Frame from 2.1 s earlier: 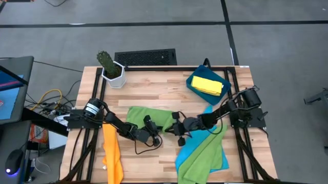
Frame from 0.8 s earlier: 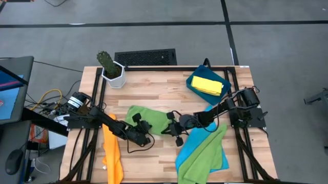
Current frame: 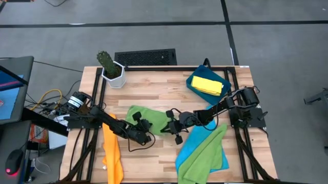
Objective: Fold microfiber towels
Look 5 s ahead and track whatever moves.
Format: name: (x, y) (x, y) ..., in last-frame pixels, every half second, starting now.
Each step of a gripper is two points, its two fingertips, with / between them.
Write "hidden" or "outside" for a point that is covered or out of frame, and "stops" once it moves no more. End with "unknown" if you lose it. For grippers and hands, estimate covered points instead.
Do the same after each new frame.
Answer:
robot's right gripper: (161, 132)/(160, 131) (158, 134)/(158, 133) (155, 137)/(153, 132) (162, 133)/(159, 126) (177, 134)/(175, 128) (171, 128)/(170, 124) (164, 118)/(163, 113) (163, 114)/(163, 109) (165, 130)/(164, 126) (165, 131)/(164, 127) (165, 134)/(165, 130)

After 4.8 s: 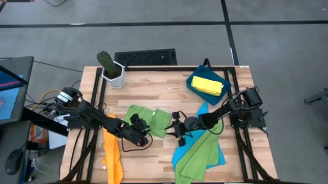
robot's left gripper: (150, 127)/(151, 130) (152, 130)/(152, 130) (150, 127)/(150, 128) (147, 123)/(149, 129) (149, 126)/(150, 129) (156, 130)/(156, 130) (154, 130)/(154, 130) (153, 133)/(153, 133) (153, 132)/(153, 132) (149, 131)/(149, 131) (148, 129)/(149, 131)
robot's right gripper: (165, 133)/(164, 129) (166, 135)/(165, 130) (166, 136)/(165, 132) (167, 136)/(166, 132) (167, 136)/(166, 132) (167, 138)/(166, 133) (167, 139)/(166, 135) (165, 140)/(164, 136) (163, 138)/(163, 134) stops

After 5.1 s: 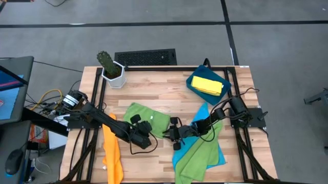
robot's left gripper: (148, 127)/(150, 130) (155, 126)/(158, 131) (157, 130)/(158, 131) (154, 131)/(154, 131) (155, 132)/(155, 132) (153, 125)/(153, 125) (152, 127)/(152, 127) (151, 127)/(151, 127) (149, 126)/(149, 126) (146, 122)/(146, 122) (140, 115)/(140, 115)
robot's right gripper: (163, 137)/(163, 133) (163, 137)/(163, 133) (164, 137)/(163, 133) (159, 132)/(158, 128) (157, 124)/(157, 120) (157, 123)/(157, 119) (155, 121)/(155, 117) (154, 118)/(155, 114) (156, 117)/(157, 113) (159, 118)/(160, 115) (162, 117)/(163, 113)

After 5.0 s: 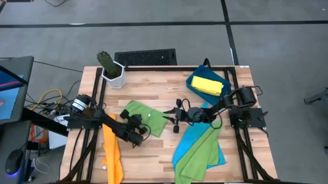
folded green towel: (146, 119) (157, 121) (157, 121) (157, 121) (158, 121) (160, 122) (164, 123) (166, 124) (169, 126) stops
robot's left gripper: (140, 115)/(140, 115) (157, 116)/(157, 116) (141, 107)/(141, 107) (136, 112)/(141, 115) (140, 114)/(143, 116) (145, 117)/(145, 118) (156, 120)/(156, 120) (161, 122)/(161, 123) (165, 124)/(165, 125) (171, 130)/(171, 130) (171, 132)/(171, 133)
robot's right gripper: (163, 117)/(163, 113) (166, 125)/(166, 121) (167, 125)/(167, 121) (166, 126)/(167, 122) (166, 126)/(167, 122) (168, 128)/(168, 123) (170, 128)/(170, 124) (172, 127)/(173, 123) (173, 128)/(175, 124) (176, 127)/(177, 122) (176, 127)/(178, 123)

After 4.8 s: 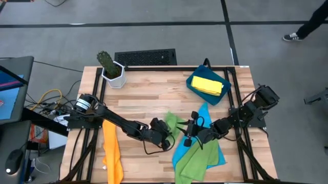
folded green towel: (172, 127) (171, 127) (171, 127) (170, 127) (169, 127) (167, 126) (166, 125) stops
robot's left gripper: (171, 133)/(172, 133) (171, 134)/(171, 135) (173, 135)/(175, 140) (168, 133)/(171, 139) (162, 125)/(165, 132) (157, 121)/(161, 127) (155, 121)/(159, 126) (163, 127)/(167, 133) (163, 132)/(166, 138) (164, 131)/(167, 138) (164, 135)/(167, 141)
robot's right gripper: (176, 127)/(178, 123) (176, 127)/(178, 123) (177, 127)/(178, 123) (174, 128)/(175, 123) (174, 131)/(174, 127) (173, 128)/(174, 124) (165, 116)/(166, 113) (164, 114)/(166, 110) (165, 111)/(166, 108) (165, 120)/(166, 116) (165, 120)/(166, 117)

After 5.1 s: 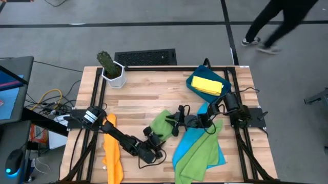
folded green towel: (163, 125) (163, 125) (163, 125) (162, 123) (165, 117) (178, 96) (194, 81) (199, 80) (202, 82) (204, 83) (204, 83)
robot's left gripper: (163, 135)/(166, 140) (164, 134)/(166, 140) (155, 124)/(158, 129) (152, 124)/(155, 129) (155, 123)/(157, 128) (151, 118)/(154, 123) (151, 117)/(154, 123) (151, 117)/(154, 122) (151, 117)/(154, 123) (154, 123)/(156, 128) (140, 129)/(141, 135)
robot's right gripper: (165, 120)/(166, 117) (168, 117)/(169, 113) (168, 118)/(171, 111) (169, 119)/(171, 115) (170, 113)/(171, 113) (181, 91)/(182, 90) (200, 77)/(201, 77) (210, 79)/(211, 79) (210, 82)/(212, 82) (204, 84)/(212, 82) (195, 106)/(199, 101)

